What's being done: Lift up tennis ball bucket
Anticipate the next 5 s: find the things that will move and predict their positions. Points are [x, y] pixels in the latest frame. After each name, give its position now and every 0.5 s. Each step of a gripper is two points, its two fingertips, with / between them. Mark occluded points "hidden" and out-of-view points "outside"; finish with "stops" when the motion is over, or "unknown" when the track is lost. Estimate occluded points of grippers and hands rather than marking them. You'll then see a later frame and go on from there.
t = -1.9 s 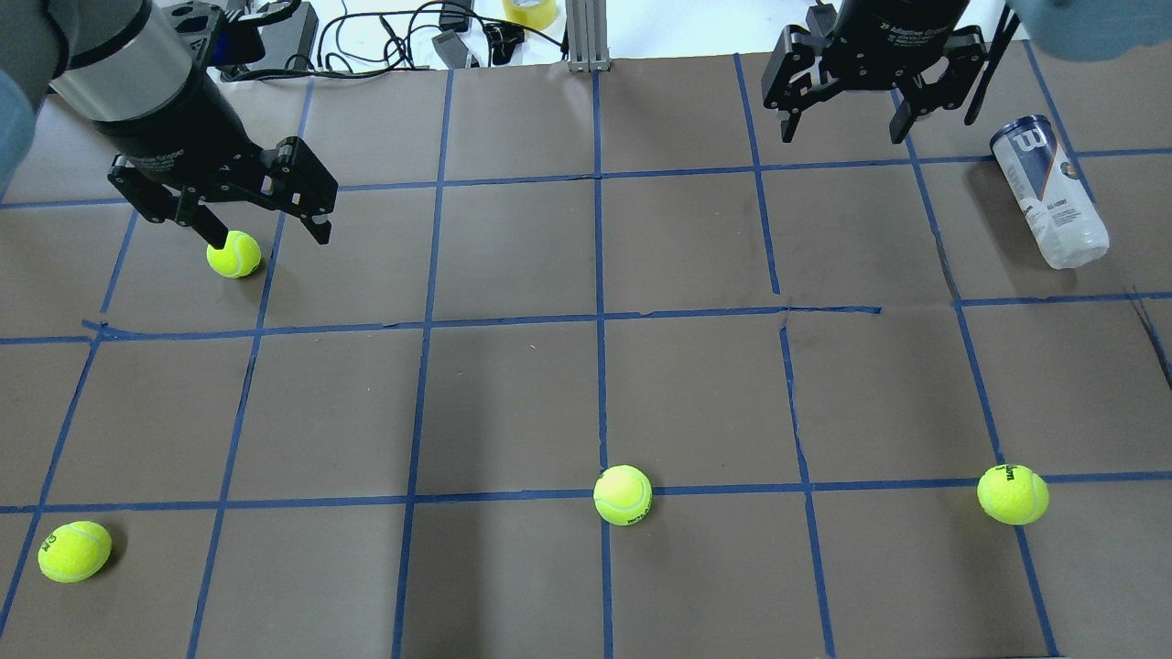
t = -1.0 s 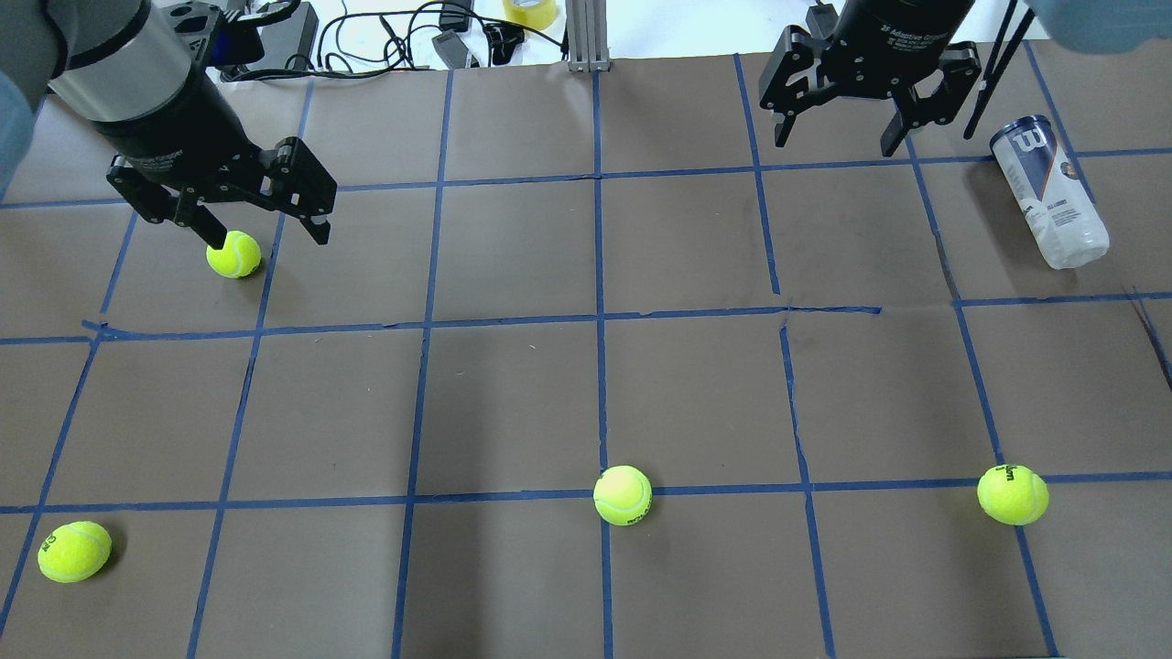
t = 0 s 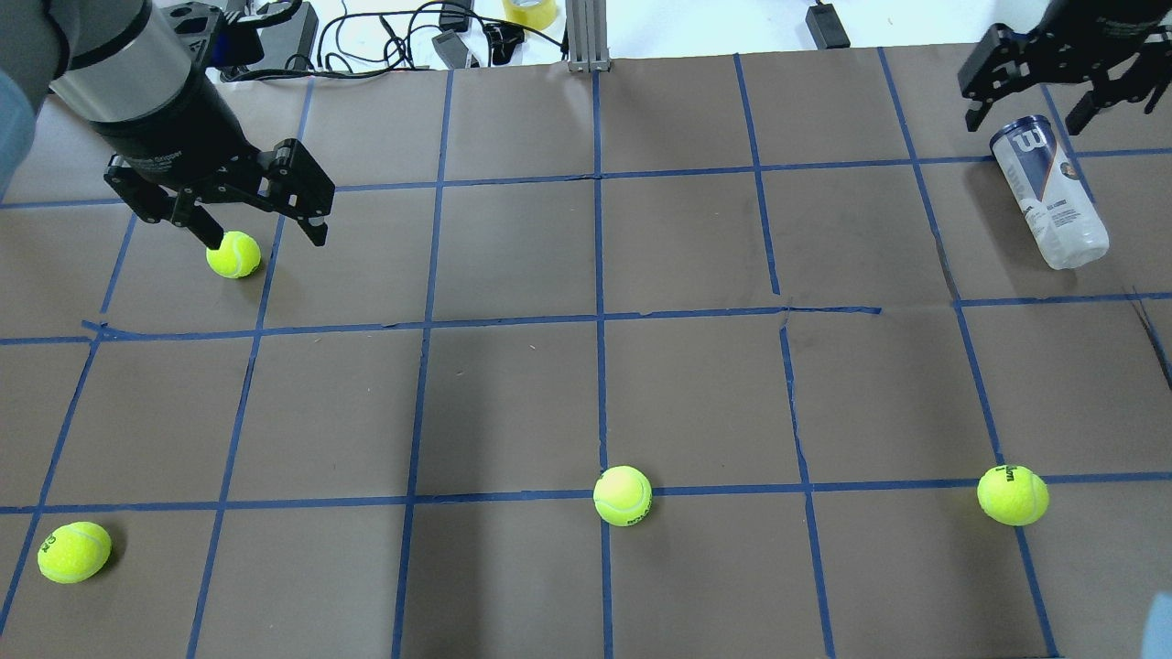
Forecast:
white and navy tennis ball can: [1051, 192] [1051, 192] [1051, 192] [1052, 192] [1053, 192] [1055, 192] [1053, 192] [1052, 192] [1052, 191] [1053, 181] [1016, 150]
robot's right gripper: [970, 124]/[1064, 128] [1040, 152]/[1115, 143] [1026, 168]/[1091, 156] [1031, 182]/[1093, 167] [1028, 195]/[1082, 176] [1031, 198]/[1086, 183] [1022, 197]/[1075, 188] [1020, 199]/[1072, 194] [1023, 199]/[1072, 196] [1024, 194]/[1072, 190] [993, 161]/[1043, 153]

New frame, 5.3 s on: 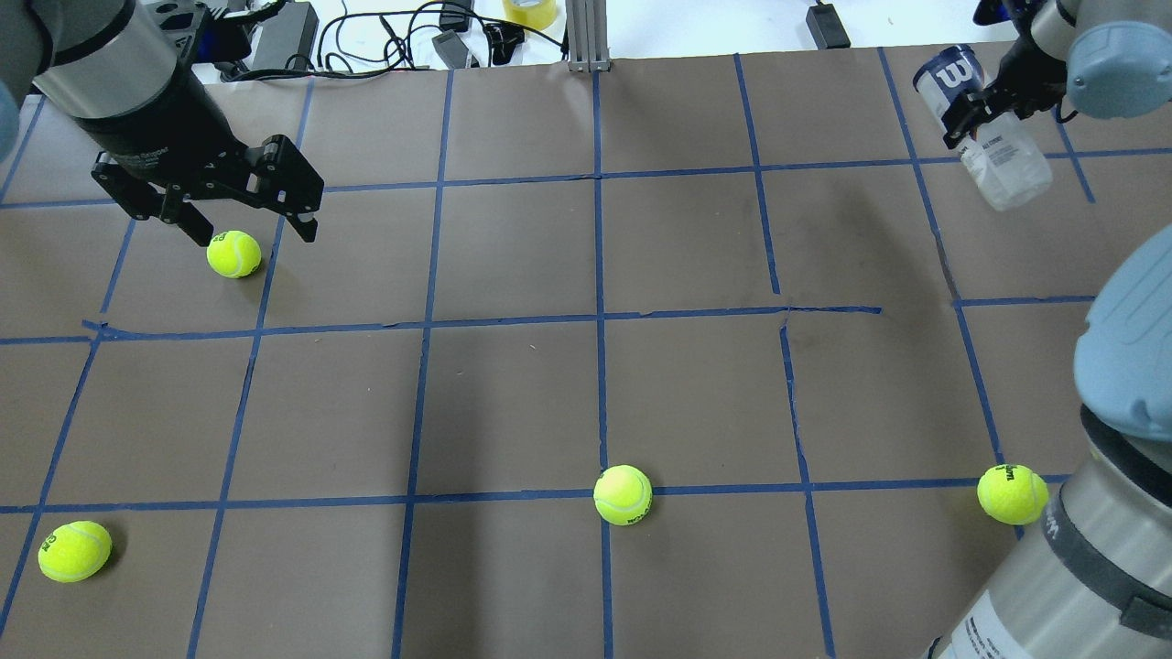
white and navy tennis ball can: [983, 128] [863, 112] [764, 124] [667, 140] [578, 178] [509, 236] [485, 257] [491, 267] [502, 275] stops
robot's left gripper: [214, 239]/[310, 235] [186, 237]/[284, 231] [163, 235]/[261, 225] [136, 233]/[233, 223] [115, 232]/[210, 226] [102, 241]/[191, 239] [119, 240]/[203, 235] [137, 238]/[218, 230] [141, 238]/[221, 230] [144, 238]/[223, 230] [160, 235]/[236, 227]
robot's right gripper: [952, 142]/[1001, 129] [840, 128]/[884, 106] [747, 134]/[783, 102] [669, 153]/[696, 111] [578, 202]/[590, 155] [509, 269]/[512, 218] [484, 279]/[481, 231] [492, 290]/[491, 236] [498, 299]/[499, 245] [495, 297]/[497, 235] [504, 254]/[511, 188]

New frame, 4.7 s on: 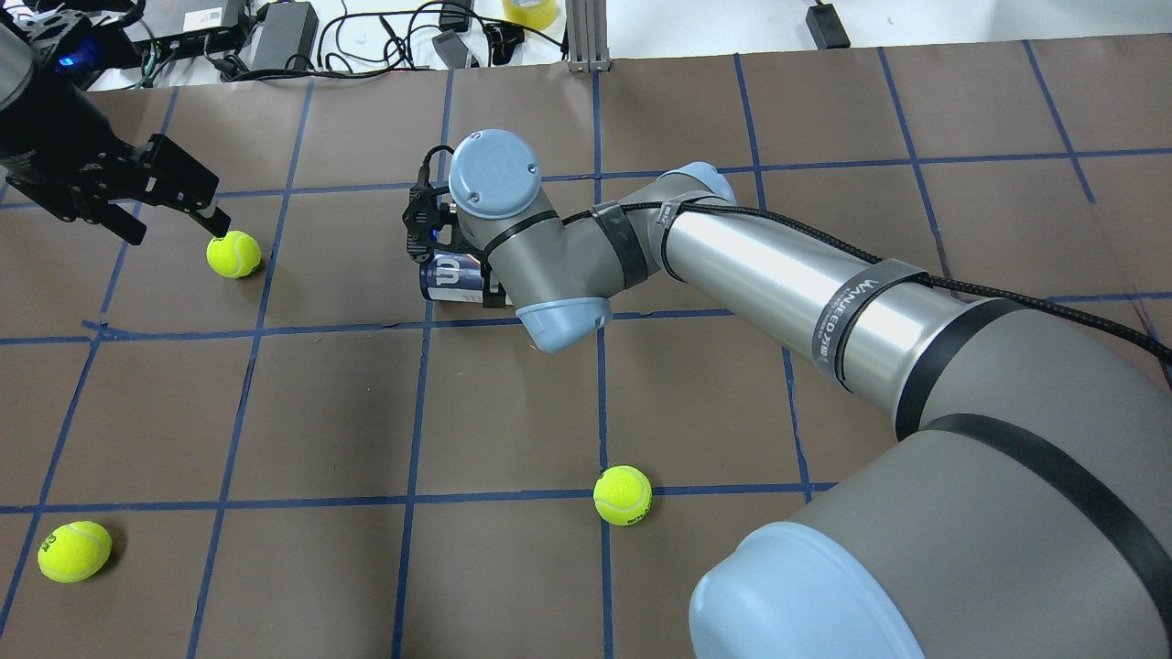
white and navy tennis ball can: [502, 276] [502, 276] [502, 276] [502, 276] [502, 276] [502, 276] [502, 276] [503, 276] [507, 274] [508, 270] [516, 252]
robot's left gripper: [145, 238]/[224, 230] [189, 231]/[259, 220] [267, 235]/[322, 223] [323, 235]/[367, 218] [365, 244]/[405, 228] [399, 257]/[435, 240] [425, 267]/[458, 251] [433, 278]/[462, 262] [442, 275]/[459, 265] [451, 264]/[454, 262] [464, 229]/[467, 226]
robot's right gripper: [495, 288]/[497, 225] [525, 220]/[536, 153] [658, 145]/[687, 76] [781, 122]/[846, 70] [832, 128]/[934, 106] [844, 131]/[956, 131] [844, 138]/[956, 140] [843, 141]/[954, 143] [841, 145]/[952, 146] [840, 150]/[950, 151] [839, 160]/[948, 161]

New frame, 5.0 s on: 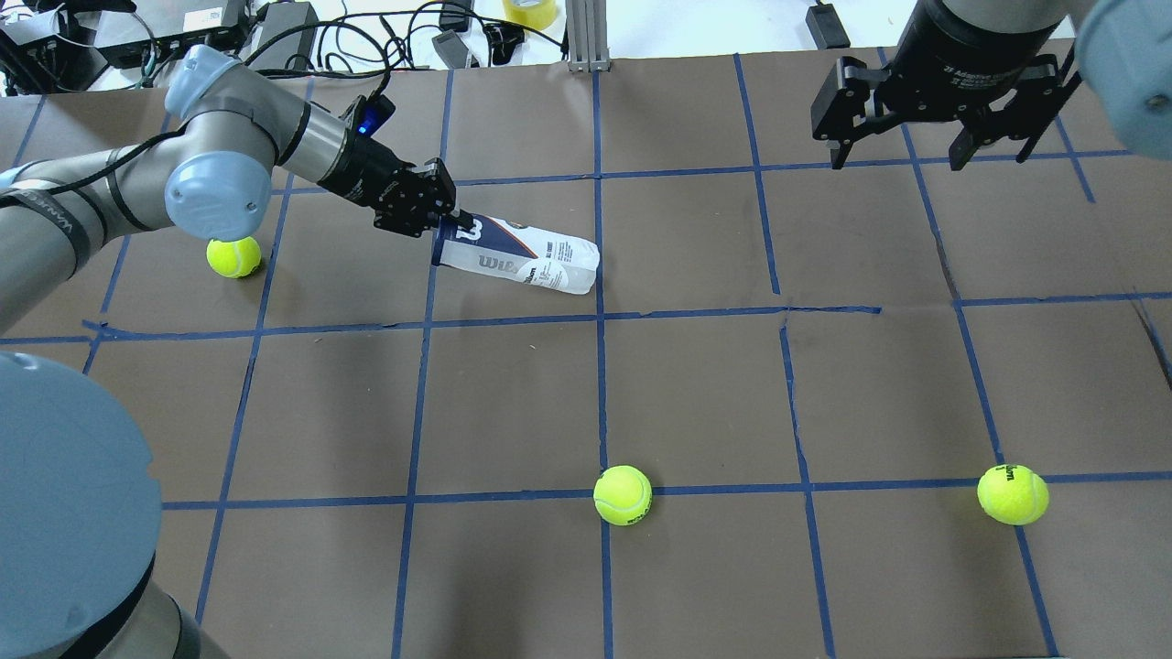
white and navy tennis ball can: [516, 253] [498, 233] [479, 216] [460, 200] [455, 192] [472, 197] stops
robot's left gripper: [464, 230]/[467, 228] [463, 200]/[463, 200] [449, 169]/[449, 169] [449, 159]/[449, 159] [460, 156]/[460, 156] [482, 165]/[482, 165] [476, 166]/[492, 166] [445, 152]/[513, 155] [403, 124]/[483, 126] [286, 124]/[371, 124] [236, 180]/[325, 178]

